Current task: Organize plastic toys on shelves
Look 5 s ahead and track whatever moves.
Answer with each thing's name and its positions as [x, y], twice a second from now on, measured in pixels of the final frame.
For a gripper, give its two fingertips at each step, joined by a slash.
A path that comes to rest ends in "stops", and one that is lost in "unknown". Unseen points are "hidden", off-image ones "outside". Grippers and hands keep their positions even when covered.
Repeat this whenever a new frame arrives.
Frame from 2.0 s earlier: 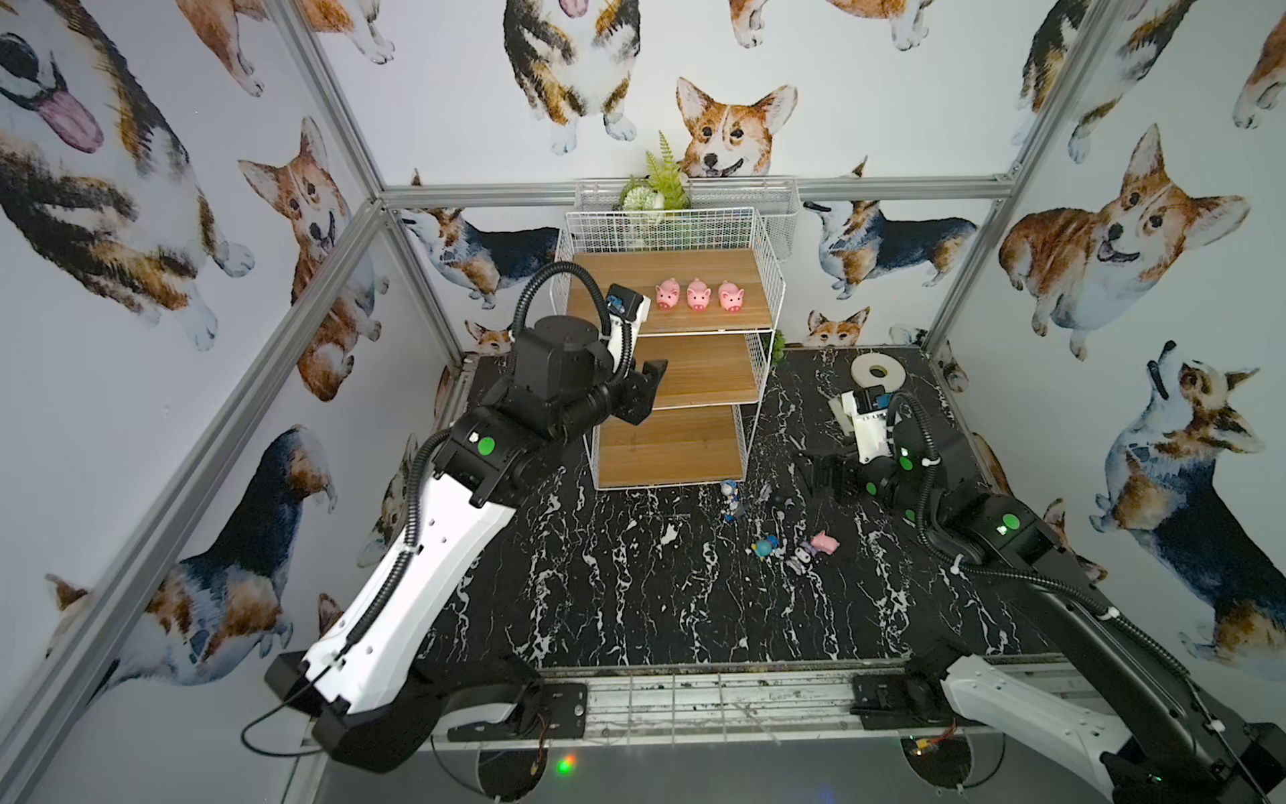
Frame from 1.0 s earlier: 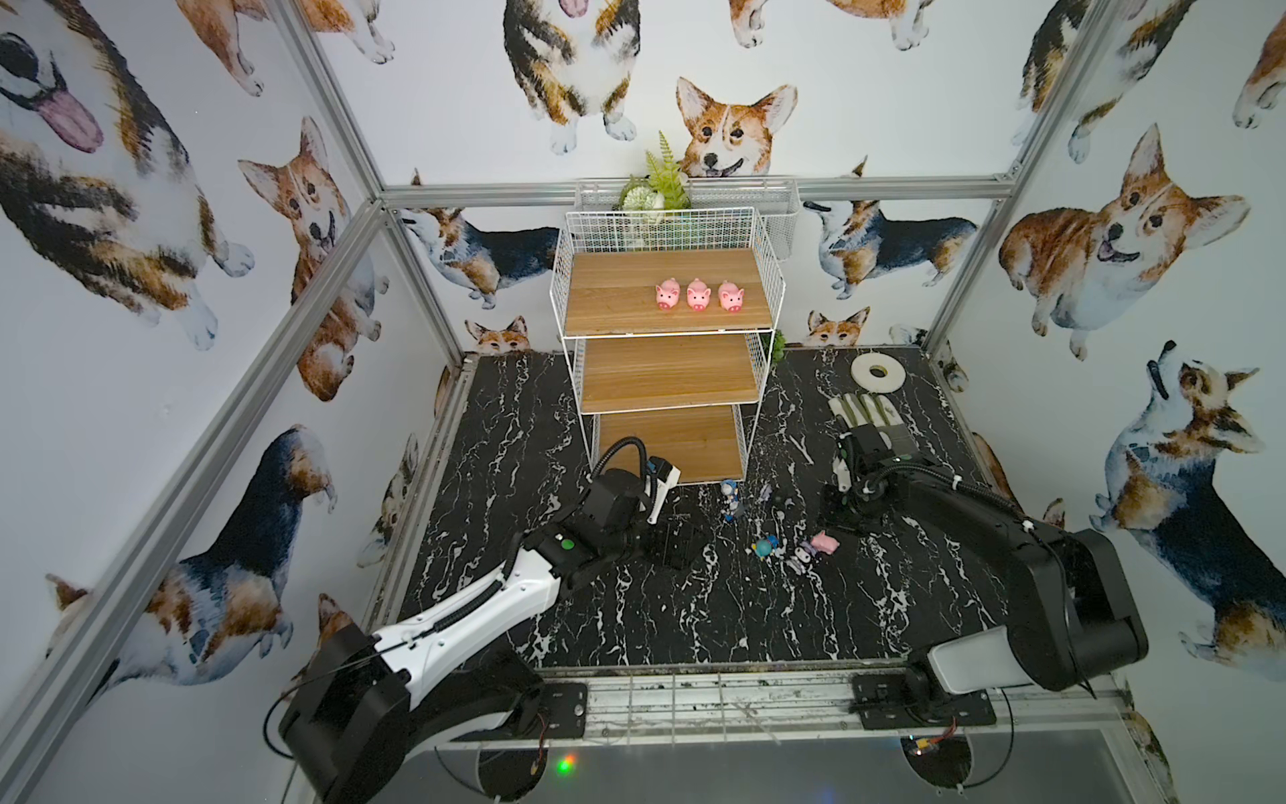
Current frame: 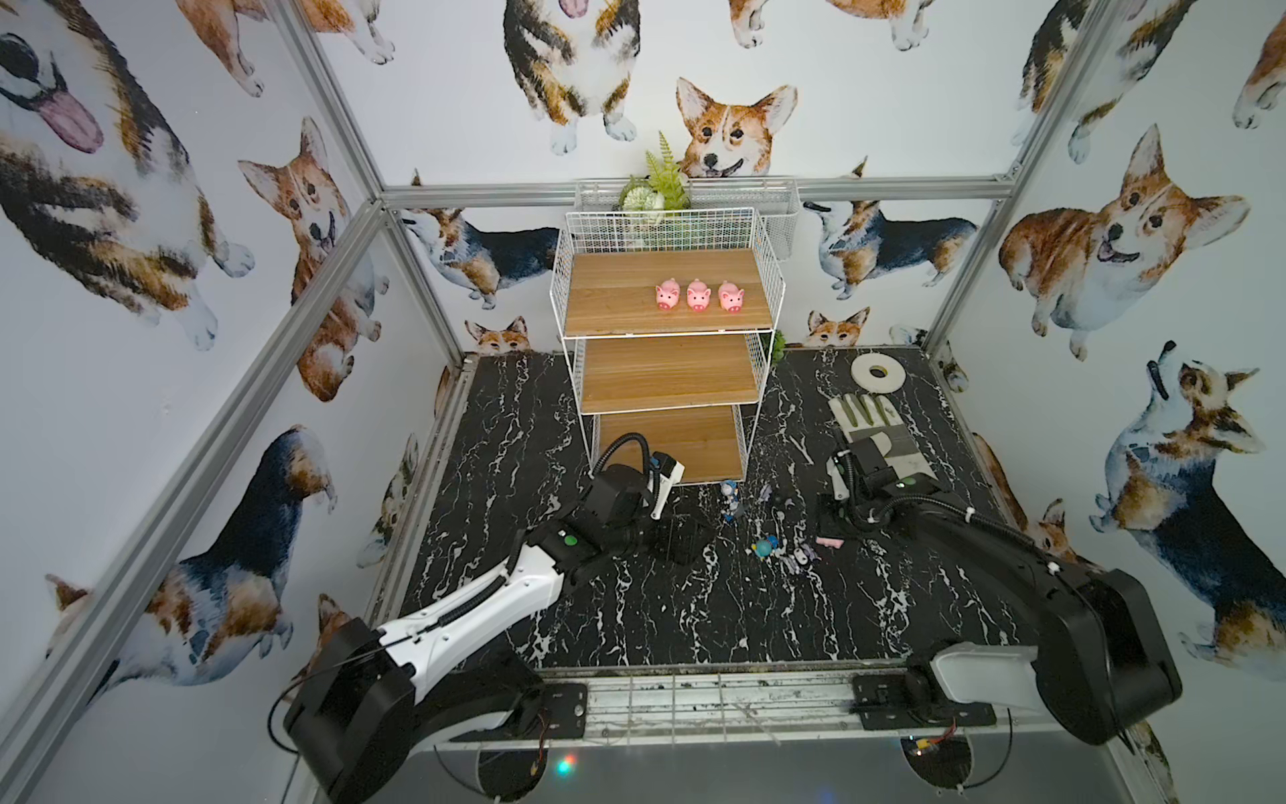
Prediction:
pink pig toy: [830, 539] [788, 490] [768, 469] [763, 467] [759, 469] [758, 470] [753, 456] [699, 388] hidden hidden hidden
left gripper: [687, 531]/[705, 547] [736, 498]/[754, 511] [756, 474]/[772, 489] [757, 465]/[771, 480] [756, 466]/[769, 479] [756, 466]/[768, 478] [748, 454]/[758, 464] [691, 384]/[705, 398] [651, 331]/[668, 341] [629, 298]/[649, 308] [631, 299]/[651, 308]
right gripper: [818, 535]/[840, 539] [785, 480]/[794, 497] [768, 456]/[773, 480] [763, 453]/[769, 478] [761, 455]/[767, 478] [760, 456]/[768, 482] [780, 436]/[772, 462] [784, 422]/[776, 446] [770, 417]/[764, 439] [759, 415]/[756, 434] [758, 418]/[756, 436]

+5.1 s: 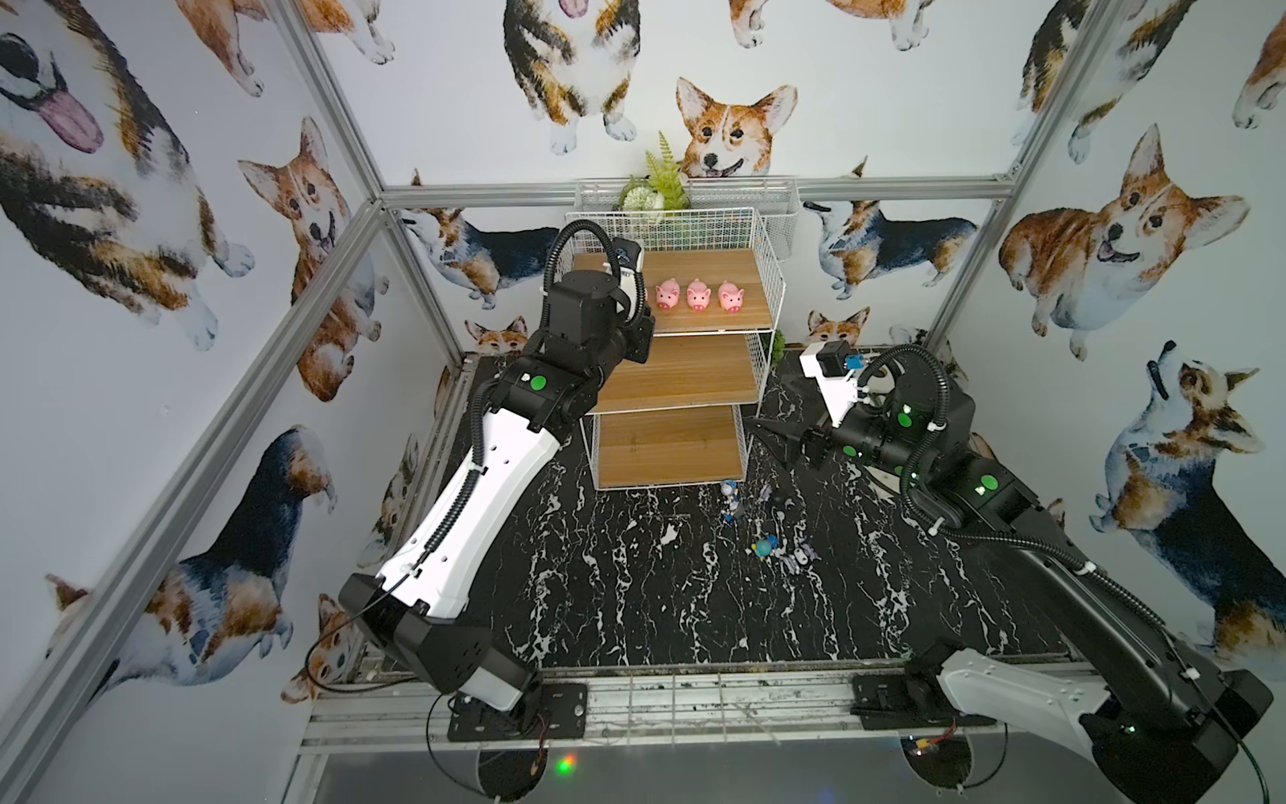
left gripper: [631, 299]/[651, 308] [629, 295]/[647, 301] [620, 299]/[639, 306] [624, 301]/[644, 309] [629, 299]/[649, 307] [633, 297]/[653, 305] [631, 301]/[650, 307] [637, 390]/[655, 397] [658, 534]/[674, 545] [674, 543]/[690, 555] [681, 541]/[697, 553]
right gripper: [758, 418]/[756, 436] [758, 420]/[756, 438] [759, 423]/[756, 439] [758, 424]/[756, 440] [758, 424]/[756, 440] [760, 425]/[758, 441] [766, 429]/[763, 445] [775, 454]/[771, 472] [781, 494]/[779, 514] [787, 501]/[785, 521] [776, 480]/[776, 500]

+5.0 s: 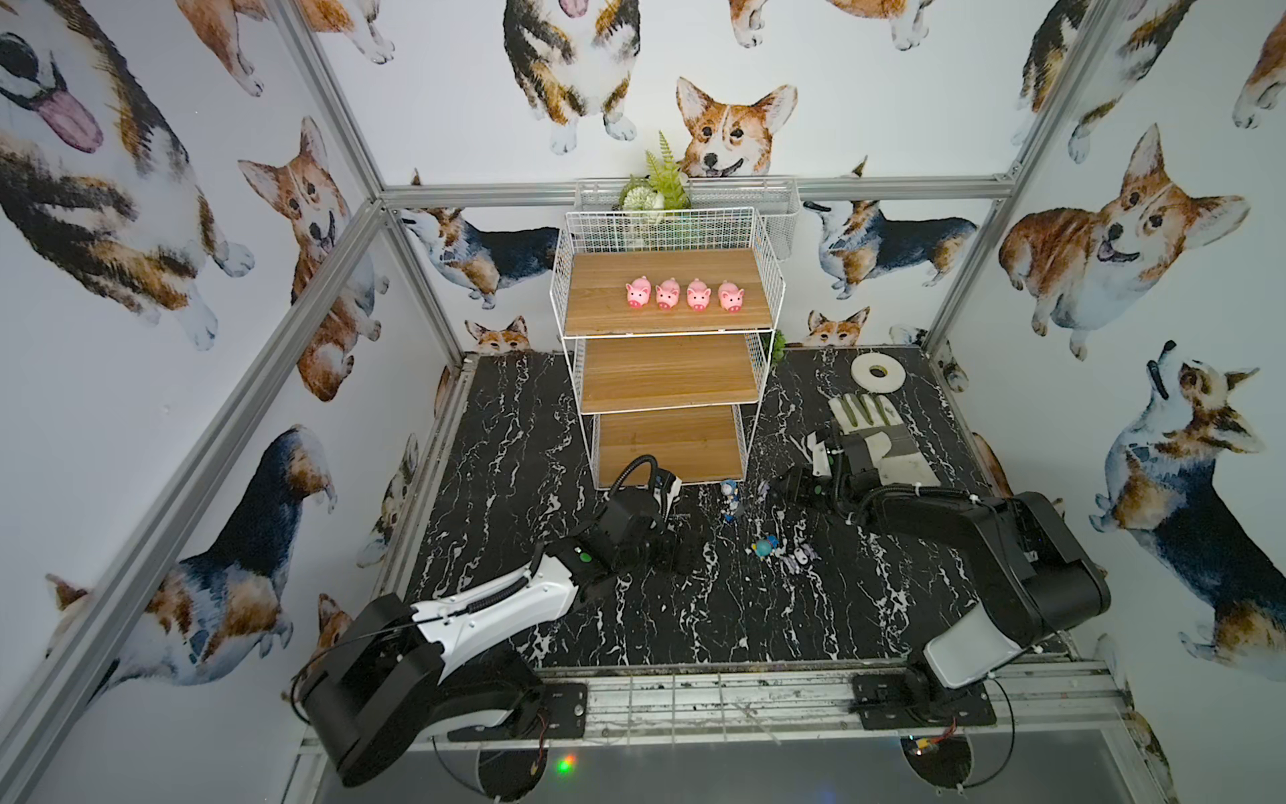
left gripper: [681, 541]/[697, 553] [681, 541]/[697, 553] [676, 541]/[692, 553] [665, 541]/[681, 554] [652, 542]/[668, 555] [653, 544]/[669, 556] [656, 545]/[672, 557] [659, 545]/[676, 557] [661, 545]/[678, 557] [663, 547]/[679, 559] [674, 560]/[689, 574]
right gripper: [778, 478]/[778, 498] [752, 505]/[758, 523] [755, 505]/[763, 523] [744, 503]/[751, 522] [730, 501]/[735, 521] [723, 502]/[727, 522] [722, 501]/[726, 521] [725, 496]/[730, 514] [733, 492]/[741, 510] stops

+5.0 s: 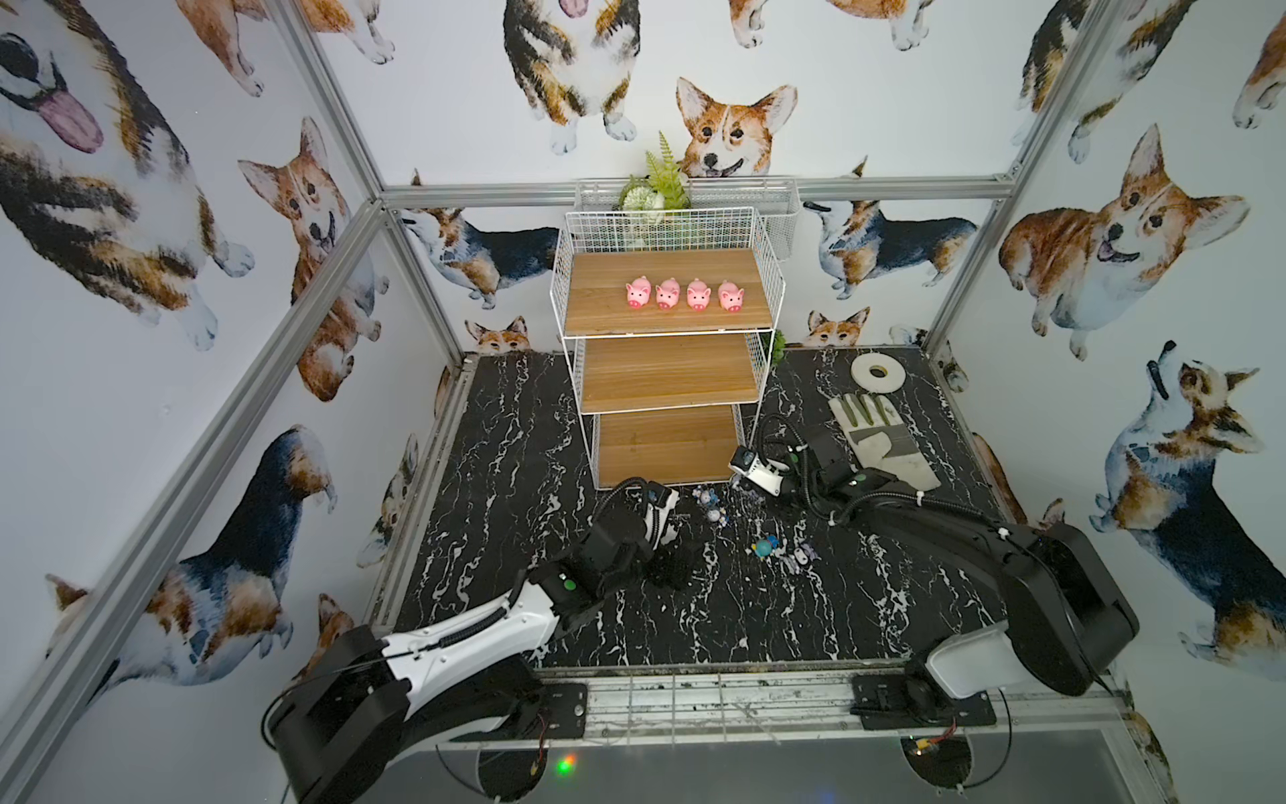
left gripper: [675, 561]/[689, 575] [712, 545]/[719, 564] [734, 498]/[744, 520] [741, 496]/[751, 517] [742, 498]/[752, 515] [741, 499]/[749, 513] [740, 496]/[748, 510] [743, 488]/[751, 502] [739, 478]/[747, 490] stops
right gripper: [733, 484]/[743, 500] [760, 483]/[774, 502] [756, 484]/[770, 503] [752, 486]/[766, 503] [748, 486]/[762, 503] [747, 484]/[762, 500] [747, 478]/[762, 495] [765, 477]/[771, 497] [758, 458]/[760, 478] stops

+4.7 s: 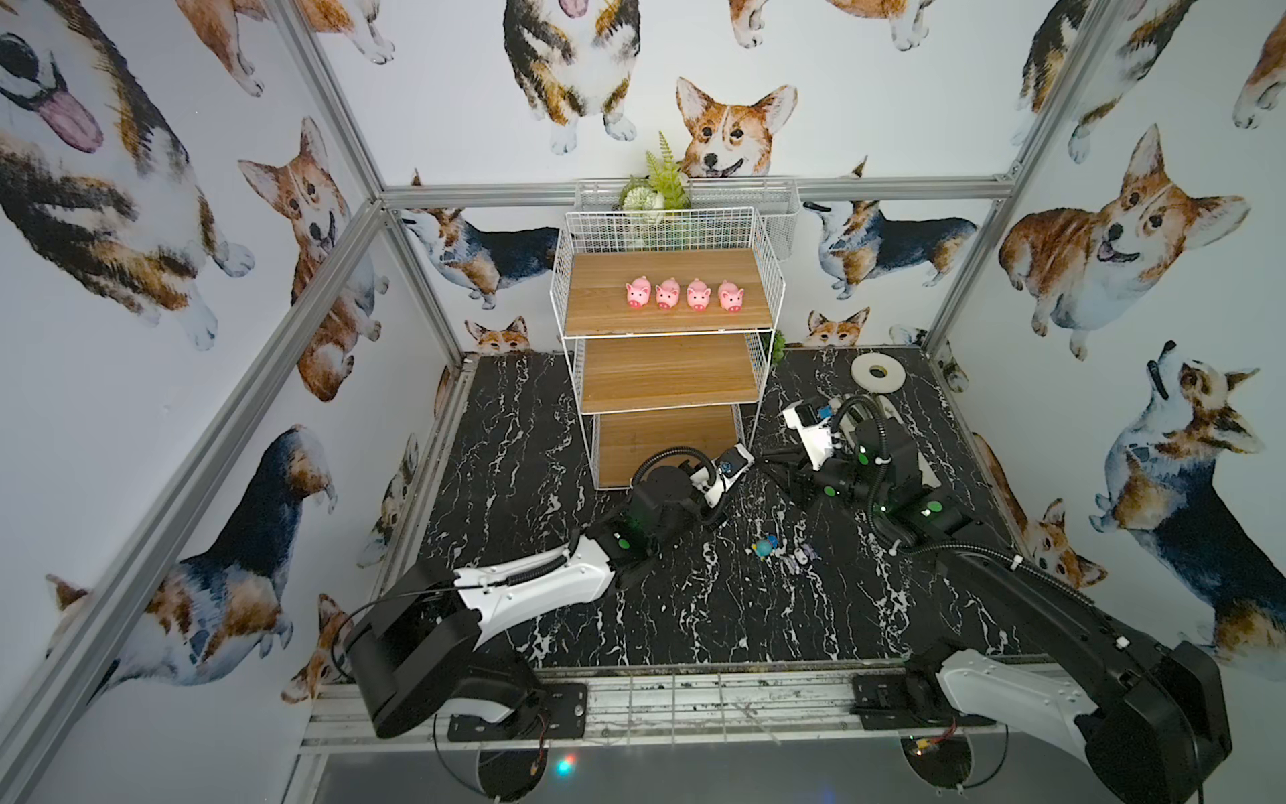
left gripper: [735, 474]/[745, 486] [733, 474]/[743, 486] [737, 472]/[748, 484] [736, 472]/[746, 484] [737, 472]/[748, 484] [736, 472]/[746, 484] [731, 466]/[741, 478] [709, 430]/[721, 440] [683, 406]/[696, 414] [658, 403]/[673, 409] [638, 398]/[654, 404]
right gripper: [760, 458]/[764, 478] [756, 458]/[762, 478] [749, 460]/[758, 478] [749, 459]/[757, 478] [749, 460]/[756, 478] [749, 459]/[756, 478] [747, 455]/[754, 476] [772, 455]/[776, 478] [789, 460]/[791, 484] [787, 467]/[789, 491] [784, 473]/[786, 497]

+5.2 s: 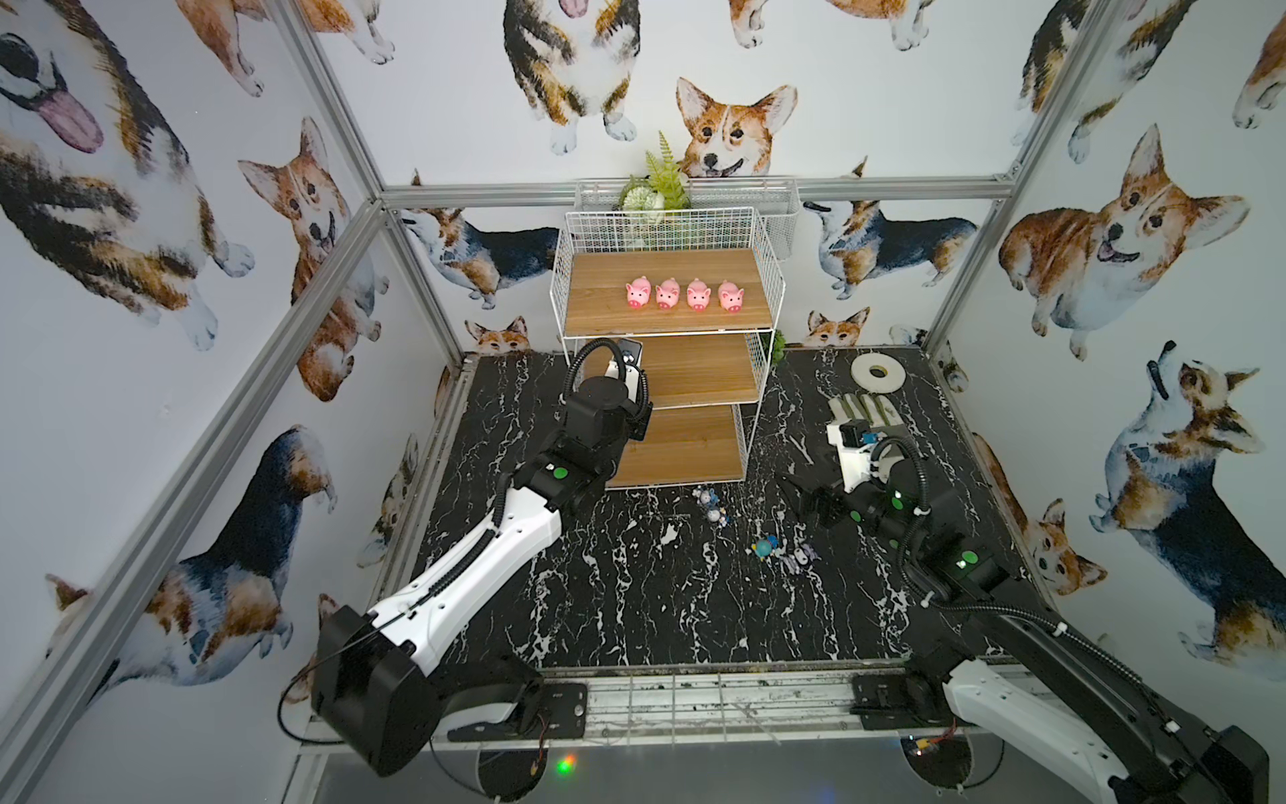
left gripper: [635, 394]/[651, 400] [632, 390]/[648, 396] [629, 383]/[645, 389] [627, 379]/[643, 385] [632, 384]/[648, 391] [654, 397]/[662, 408] [677, 409]/[677, 424] [690, 417]/[686, 435] [687, 420]/[689, 439] [684, 423]/[693, 443] [690, 412]/[703, 428]
right gripper: [782, 474]/[784, 498] [780, 476]/[782, 500] [780, 476]/[782, 500] [779, 477]/[781, 500] [771, 475]/[772, 497] [741, 455]/[737, 479] [710, 436]/[701, 461] [693, 424]/[680, 448] [697, 422]/[683, 441] stops

